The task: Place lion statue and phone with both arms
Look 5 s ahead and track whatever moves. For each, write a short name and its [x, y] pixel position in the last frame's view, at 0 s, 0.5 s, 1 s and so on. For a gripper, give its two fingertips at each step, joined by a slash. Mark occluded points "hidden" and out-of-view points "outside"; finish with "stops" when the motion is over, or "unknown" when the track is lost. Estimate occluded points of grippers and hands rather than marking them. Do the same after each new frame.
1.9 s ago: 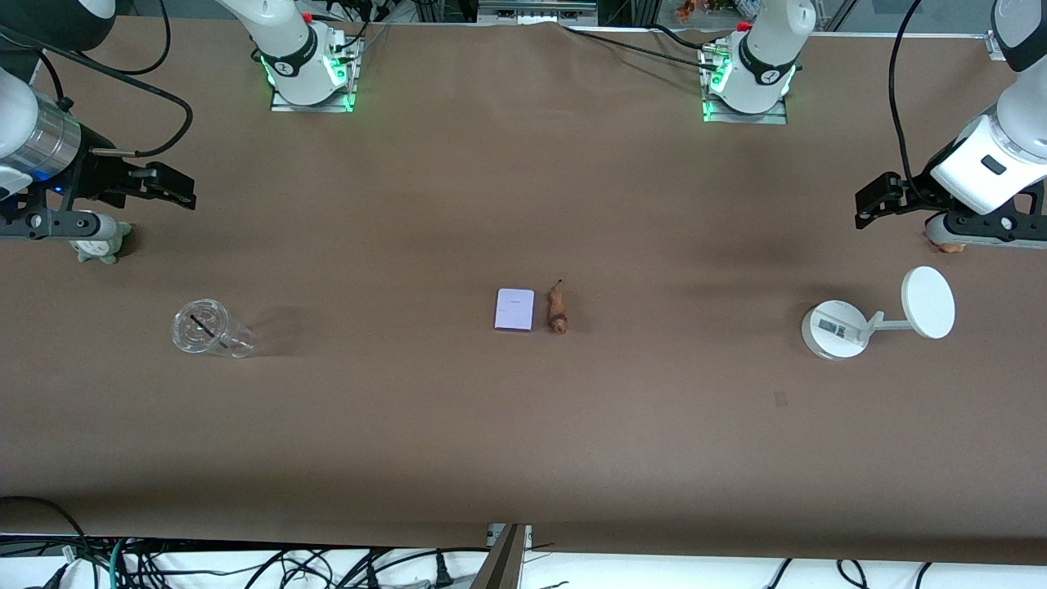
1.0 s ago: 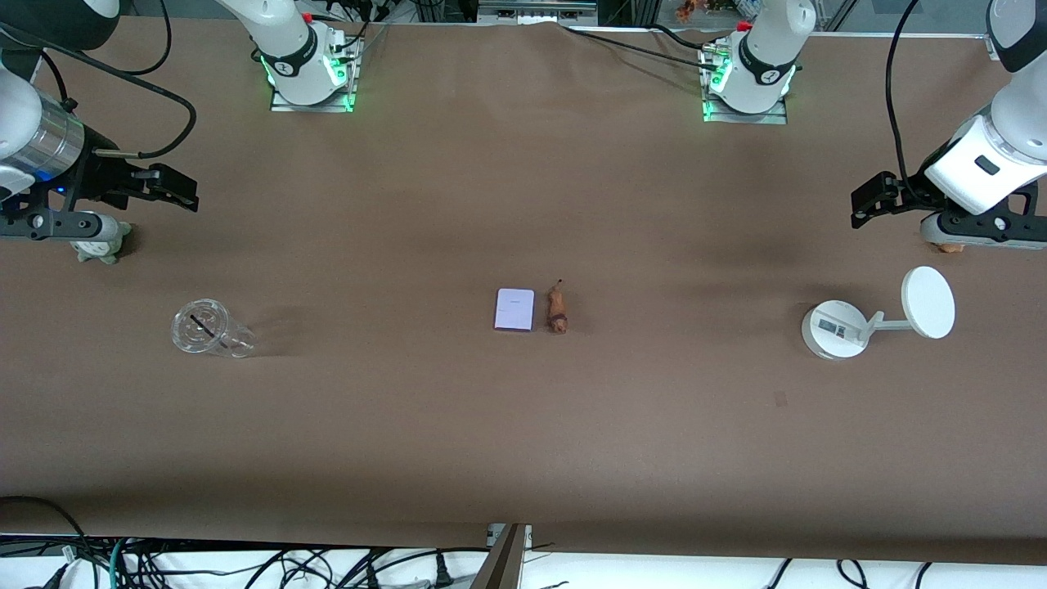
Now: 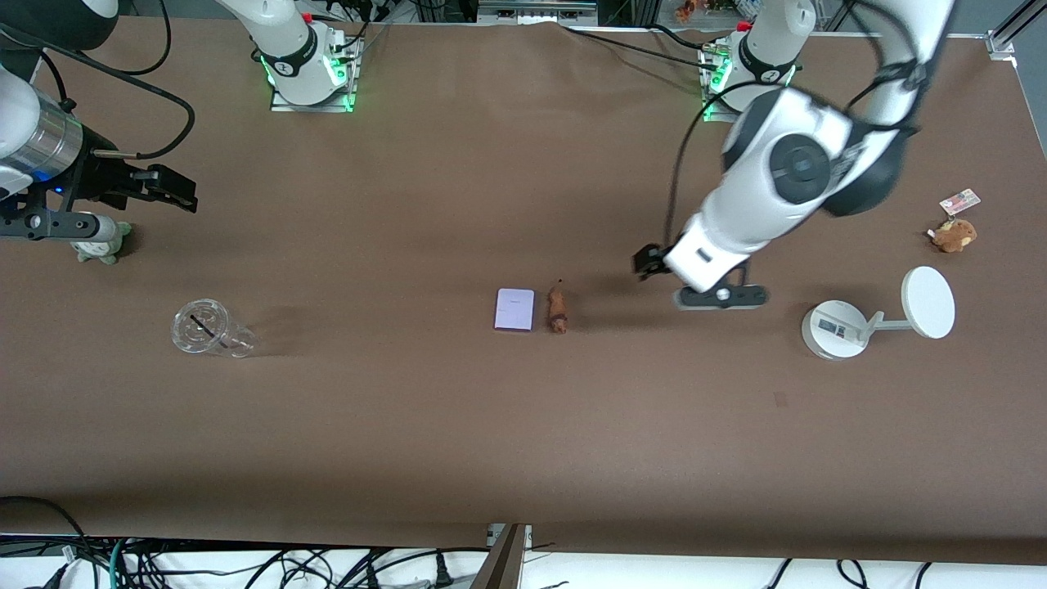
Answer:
brown lion statue: [558, 308] [558, 308] hidden hidden hidden hidden hidden hidden [761, 332] stops
robot's left gripper: [641, 275]/[691, 274] [560, 301]/[605, 299] [536, 309]/[578, 310] [555, 322]/[572, 322] [638, 334]/[657, 334] [748, 349]/[767, 349] [772, 350]/[789, 351] [757, 345]/[775, 347] [748, 344]/[788, 348] [778, 334]/[830, 337] [812, 293]/[873, 297]
robot's right gripper: [128, 204]/[192, 207] [124, 205]/[188, 210] [126, 206]/[190, 210] [125, 206]/[190, 210] [125, 206]/[189, 211] [171, 217]/[234, 217] [268, 253]/[326, 256] [367, 295]/[418, 302] [426, 323]/[473, 331] [468, 323]/[512, 323] [484, 320]/[527, 316]

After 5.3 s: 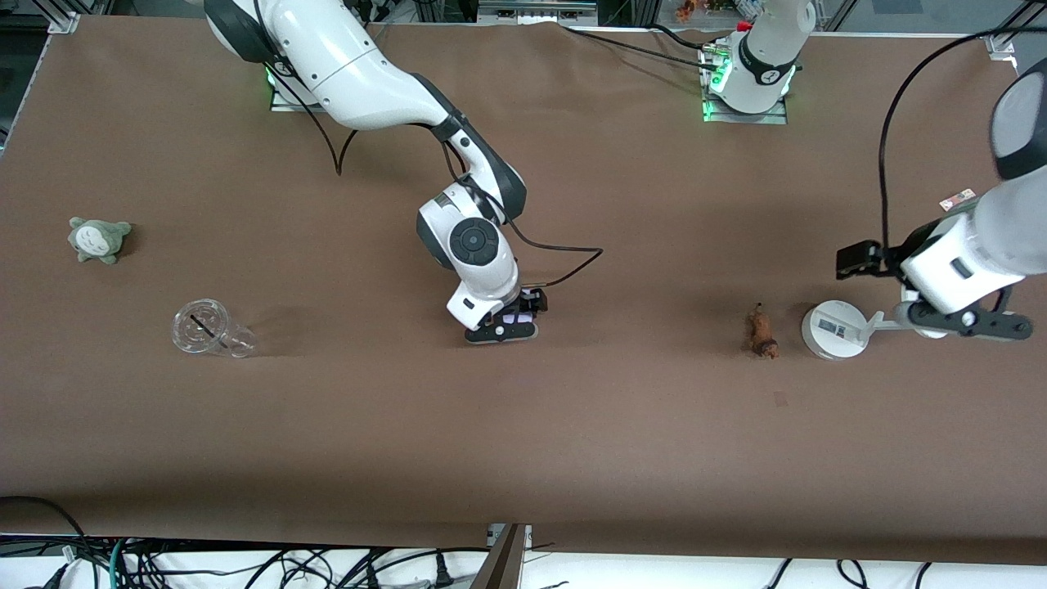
lavender folded phone: [515, 309] [515, 309] [513, 312] [481, 312] [412, 310] [334, 318] [270, 325] [282, 335] [289, 342] [294, 349] [301, 352]
robot's left gripper: [842, 270]/[906, 279] [873, 240]/[941, 244] [871, 234]/[937, 236] [868, 234]/[933, 236] [866, 232]/[931, 235] stops
robot's right gripper: [490, 318]/[532, 314] [493, 321]/[532, 318] [494, 321]/[531, 320] [470, 324]/[510, 325] [361, 307]/[408, 306] [261, 316]/[309, 308] [247, 341]/[290, 332] [263, 349]/[303, 340] [268, 359]/[308, 351] [272, 363]/[311, 356] [281, 365]/[319, 358]

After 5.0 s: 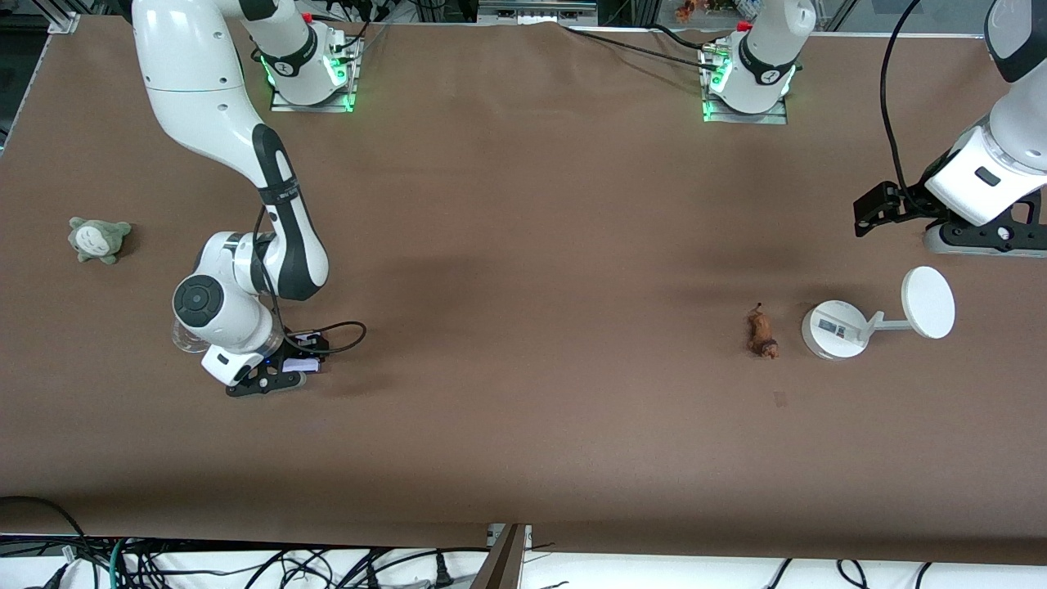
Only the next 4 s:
robot's right gripper: [281, 365]/[319, 358] [278, 369]/[321, 361] [260, 344]/[307, 335] [184, 271]/[239, 265] [136, 211]/[202, 211] [142, 212]/[207, 212] [121, 198]/[188, 198] [106, 183]/[170, 185] [106, 173]/[170, 174]

